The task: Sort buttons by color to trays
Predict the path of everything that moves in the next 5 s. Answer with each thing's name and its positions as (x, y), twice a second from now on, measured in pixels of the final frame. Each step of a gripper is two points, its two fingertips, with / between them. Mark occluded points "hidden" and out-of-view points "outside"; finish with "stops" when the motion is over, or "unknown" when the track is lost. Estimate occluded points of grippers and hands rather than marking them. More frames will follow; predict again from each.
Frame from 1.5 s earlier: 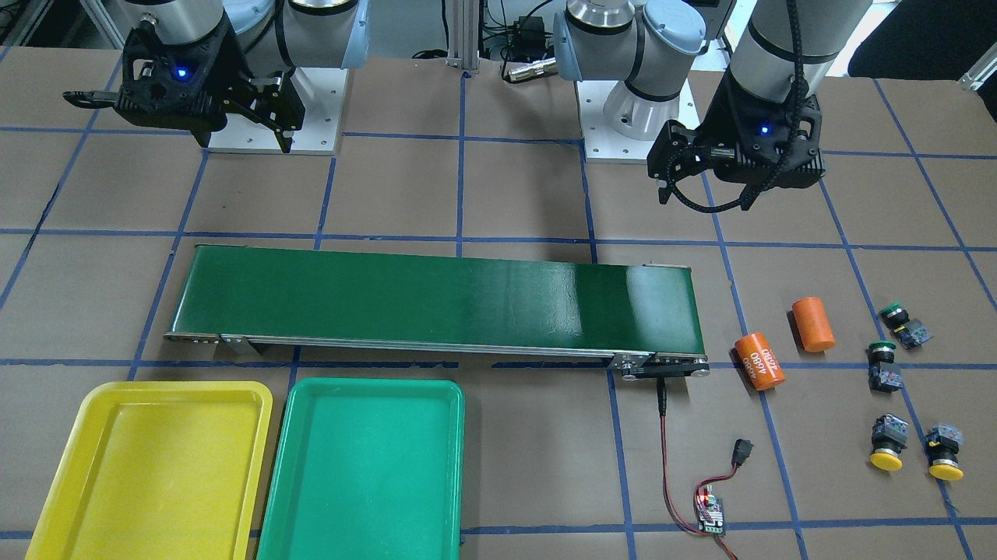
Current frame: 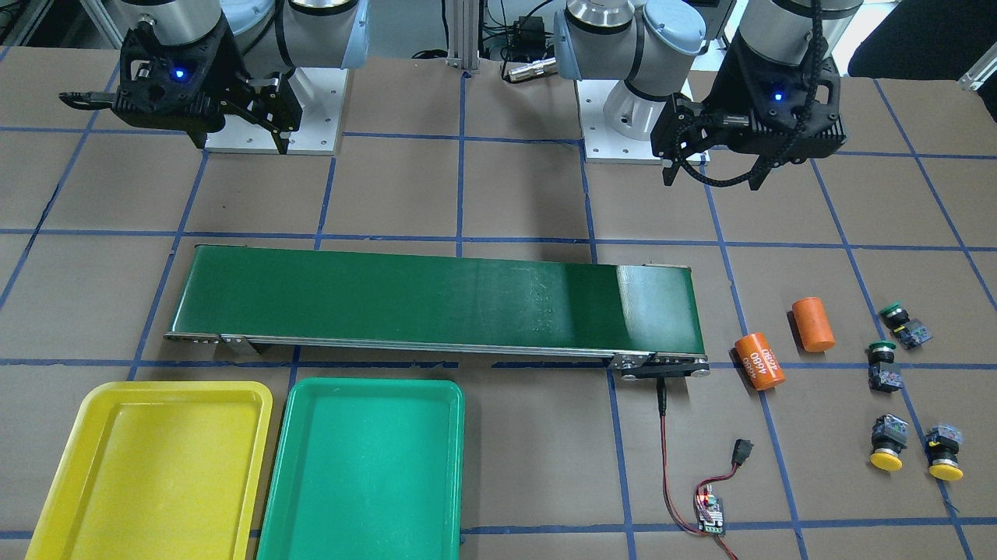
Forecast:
green-capped push button: (905, 325) (905, 325) (905, 325) (905, 325) (905, 325) (905, 325) (905, 325) (906, 323) (908, 321) (911, 317) (880, 300)
robot's left gripper: (748, 186)/(670, 181) (827, 239)/(760, 238) (929, 308)/(866, 301) (983, 336)/(923, 324) (951, 339)/(903, 339) (931, 333)/(884, 335) (941, 324)/(893, 328) (933, 317)/(888, 321) (922, 320)/(887, 323) (911, 312)/(895, 313) (873, 294)/(853, 291)

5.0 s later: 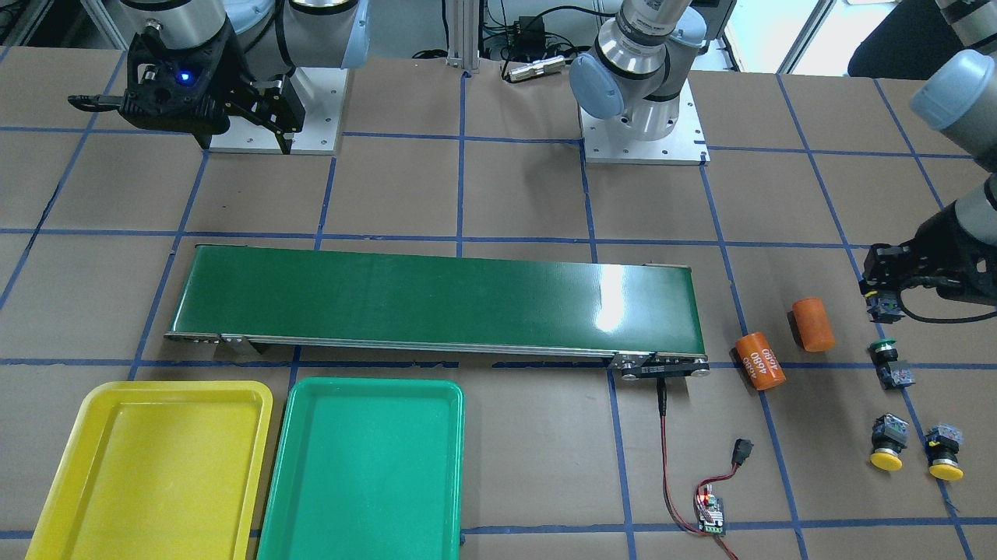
green-capped push button: (880, 300) (792, 306) (703, 313) (652, 315) (639, 312) (626, 311) (615, 311) (604, 311) (592, 311) (580, 310) (568, 309)
orange cylinder labelled 4680: (759, 361) (759, 361) (759, 361) (759, 361) (759, 361) (759, 361) (761, 360) (764, 360) (742, 337) (714, 308) (688, 289)
robot's left gripper: (874, 294)/(854, 291) (746, 308)/(725, 304) (680, 313)/(661, 311) (672, 304)/(647, 301) (768, 326)/(714, 325) (803, 375)/(751, 377) (787, 367)/(742, 377) (775, 353)/(741, 366) (777, 352)/(752, 355) (749, 319)/(722, 302) (688, 298)/(673, 273)

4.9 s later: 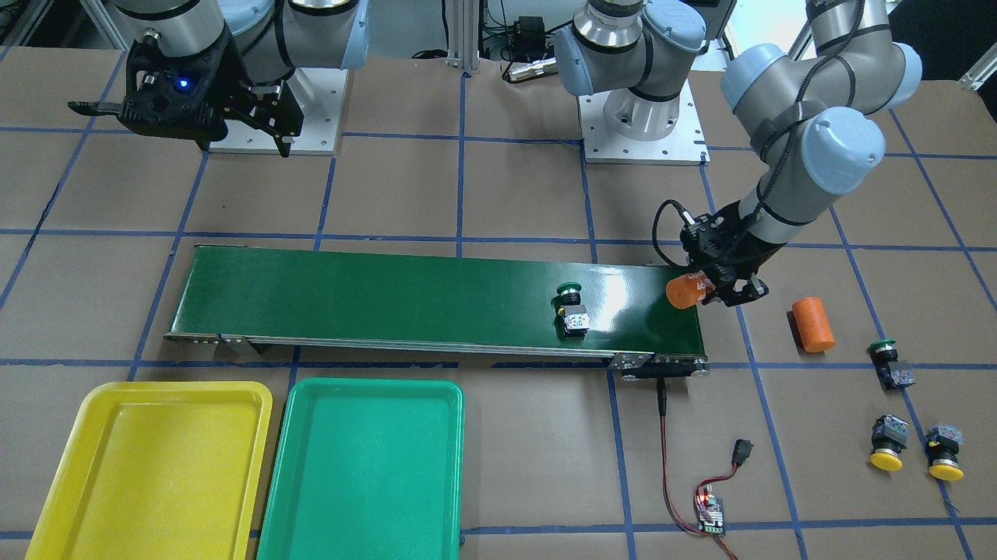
green-capped push button: (572, 310) (560, 309) (549, 308) (538, 308) (528, 307) (517, 307) (506, 306) (496, 305) (485, 305) (474, 304) (463, 304)
orange cylinder labelled 4680: (693, 288) (674, 293) (655, 298) (640, 301) (631, 304) (621, 306) (611, 306) (600, 305) (589, 305) (578, 305) (567, 305)
yellow-capped push button: (888, 443) (888, 443) (888, 443) (888, 443) (888, 443) (888, 443) (878, 432) (864, 416) (835, 395) (752, 353) (669, 312)
robot's left gripper: (704, 301)/(686, 277) (668, 299)/(659, 273) (670, 304)/(657, 268) (805, 346)/(757, 299) (923, 408)/(856, 373) (934, 438)/(872, 417) (911, 438)/(855, 423) (887, 430)/(861, 423) (823, 373)/(800, 370) (715, 312)/(691, 312) (656, 293)/(633, 295)
robot's right gripper: (283, 153)/(211, 147) (285, 161)/(213, 154) (287, 165)/(215, 158) (286, 166)/(215, 160) (288, 168)/(218, 161) (293, 185)/(224, 179) (290, 208)/(220, 203) (291, 239)/(219, 235) (309, 252)/(240, 251) (312, 251)/(244, 250) (319, 249)/(252, 248)

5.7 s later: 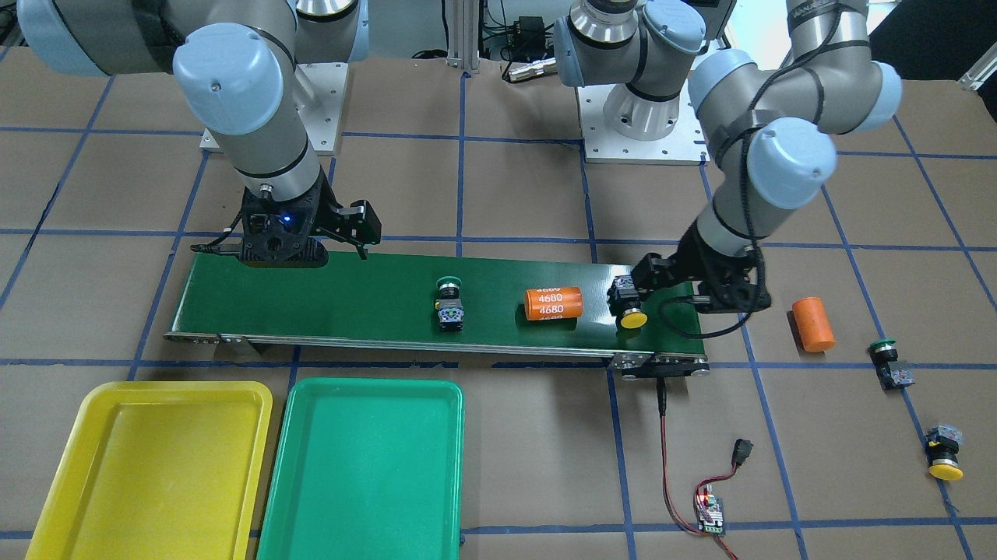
green-capped push button: (449, 303) (438, 303) (428, 303) (418, 303) (407, 303) hidden hidden hidden hidden (326, 437) (326, 437)
green-capped push button: (890, 364) (890, 364) (890, 364) (890, 364) (890, 364) (875, 351) (850, 329) (798, 309) (720, 299) (667, 294) (653, 299)
orange cylinder labelled 4680: (553, 303) (543, 303) (533, 302) (522, 302) (511, 300) (500, 297) (488, 295) (476, 294) (465, 294) (453, 294) (441, 293)
yellow-capped push button: (628, 302) (618, 301) (607, 301) (597, 300) (587, 300) (576, 300) (564, 299) (552, 299) (542, 299) (531, 298) (520, 298)
robot's left gripper: (697, 295)/(645, 297) (868, 314)/(812, 322) (938, 349)/(888, 362) (920, 366)/(875, 378) (911, 361)/(871, 371) (900, 366)/(878, 371) (893, 335)/(874, 343) (801, 306)/(785, 321) (697, 291)/(683, 310) (676, 290)/(655, 301) (666, 297)/(643, 301)
robot's right gripper: (360, 254)/(296, 254) (381, 260)/(317, 259) (406, 254)/(344, 252) (424, 282)/(365, 279) (432, 312)/(376, 306) (414, 309)/(388, 306) (409, 330)/(382, 327) (348, 416)/(320, 413) (326, 441)/(299, 438) (346, 440)/(296, 436) (341, 419)/(276, 414)

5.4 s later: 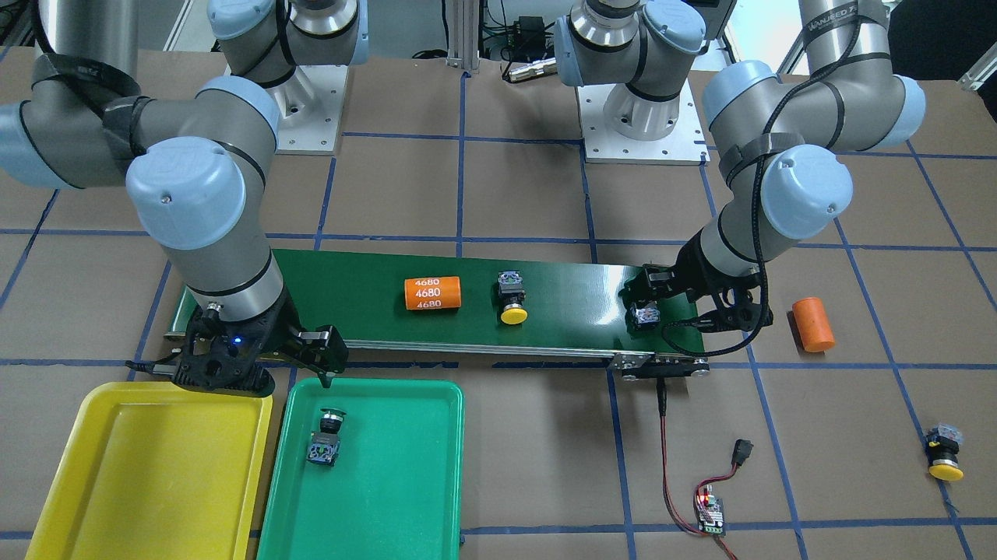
green-capped push button: (642, 303) (630, 303) (618, 303) (608, 302) (597, 302) (586, 302) (575, 302) (565, 302) (554, 301) (544, 300) (533, 300)
orange cylinder labelled 4680: (432, 292) (419, 291) (408, 291) (397, 291) (387, 291) (375, 291) (364, 291) (353, 290) (342, 289) (331, 288) (319, 287)
plain orange cylinder: (812, 324) (812, 324) (811, 324) (810, 324) (806, 323) (788, 313) (738, 292) (671, 272) (645, 281) (620, 290) (604, 294)
yellow-capped push button: (511, 297) (500, 297) (489, 297) (477, 296) (466, 295) (455, 295) (444, 294) (436, 294) hidden hidden hidden
robot's left gripper: (685, 299)/(642, 303) (811, 307)/(757, 311) (865, 326)/(819, 330) (848, 339)/(804, 341) (818, 330)/(794, 331) (817, 317)/(791, 312) (736, 307)/(711, 285) (670, 281)/(655, 255) (641, 296)/(627, 267) (680, 312)/(652, 263) (871, 355)/(809, 316)
robot's right gripper: (325, 380)/(256, 374) (311, 334)/(238, 326) (307, 298)/(234, 289) (314, 296)/(242, 288) (362, 295)/(292, 292) (369, 299)/(300, 296) (371, 299)/(301, 297) (387, 301)/(321, 299) (426, 305)/(364, 304) (433, 300)/(375, 298) (425, 297)/(376, 295)

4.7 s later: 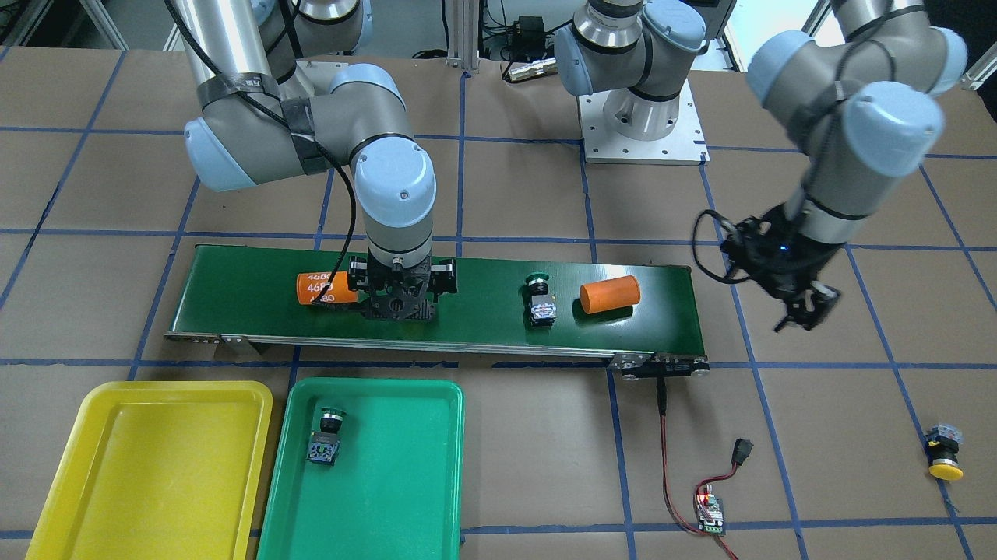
green-capped push button: (539, 300) (529, 300) (519, 299) (508, 298) (498, 297) (488, 296) (478, 296) (468, 296) (457, 296) (447, 295) (437, 294)
orange cylinder labelled 4680: (326, 288) (314, 287) (303, 286) (293, 285) (283, 285) (273, 285) (263, 285) (253, 284) (242, 283) (231, 283) (220, 283)
plain orange cylinder: (609, 294) (599, 295) (589, 295) (579, 296) (570, 296) (560, 296) (550, 295) (540, 295) (530, 294) (520, 293) (509, 293)
yellow-capped push button: hidden hidden hidden hidden (143, 427) (125, 439) (115, 446) stops
yellow-capped push button: (944, 453) (944, 453) (944, 453) (943, 453) (917, 435) (853, 391) (771, 348) (706, 326) (642, 304) (629, 303) (619, 302)
robot's left gripper: (766, 327)/(722, 281) (938, 383)/(869, 352) outside/(931, 420) (966, 442)/(910, 431) (943, 440)/(916, 435) (888, 395)/(864, 392) (762, 328)/(739, 324) (686, 291)/(664, 291) (652, 290)/(625, 291) (685, 280)/(624, 279) (721, 241)/(648, 245)
robot's right gripper: (431, 297)/(374, 295) (413, 299)/(384, 297) (396, 315)/(369, 313) (277, 388)/(246, 386) (156, 428)/(124, 428) (128, 444)/(90, 443) (139, 437)/(68, 436) (161, 375)/(83, 377) (201, 267)/(120, 272) (265, 263)/(188, 267) (290, 266)/(216, 269)

